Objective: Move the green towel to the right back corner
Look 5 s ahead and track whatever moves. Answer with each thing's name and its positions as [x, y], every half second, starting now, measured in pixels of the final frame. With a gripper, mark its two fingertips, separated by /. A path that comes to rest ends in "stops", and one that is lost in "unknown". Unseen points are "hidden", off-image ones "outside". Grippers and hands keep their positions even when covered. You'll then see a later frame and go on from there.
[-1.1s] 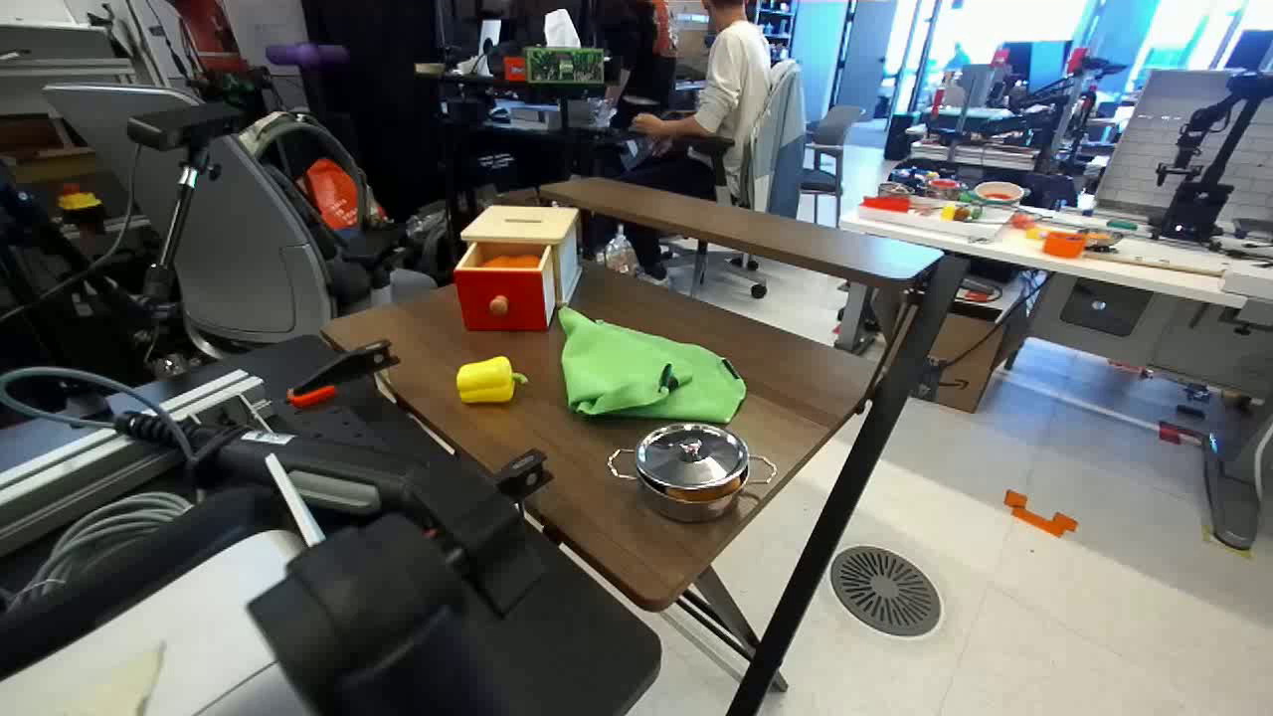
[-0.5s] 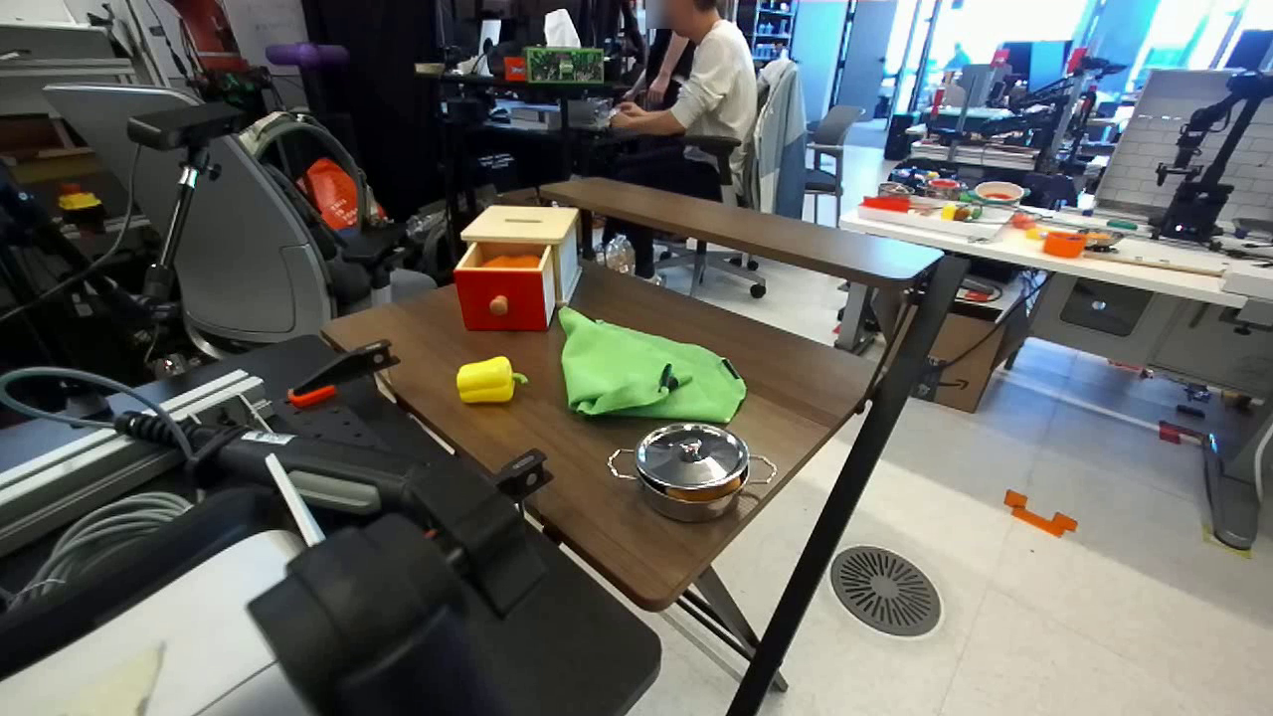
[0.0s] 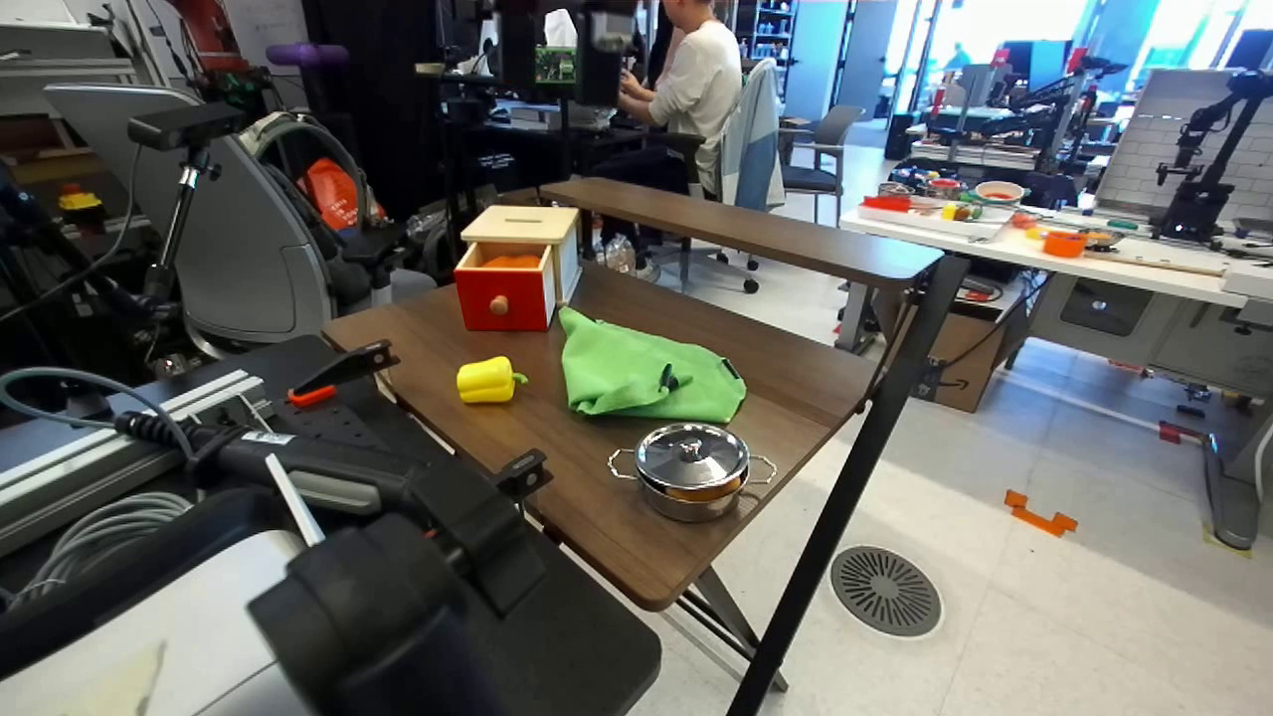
green towel: [640, 374] [640, 374] [640, 374] [640, 374] [644, 374] [656, 374] [693, 377] [743, 383] [765, 385] stops
gripper: [597, 106]/[523, 92] [645, 249]/[585, 221] [645, 331]/[593, 299] [616, 370]/[568, 337] [606, 391]/[558, 356] [615, 410]/[568, 374] [662, 415]/[614, 378] [717, 421]/[669, 382] [742, 423]/[695, 383] [748, 394]/[700, 355] unknown

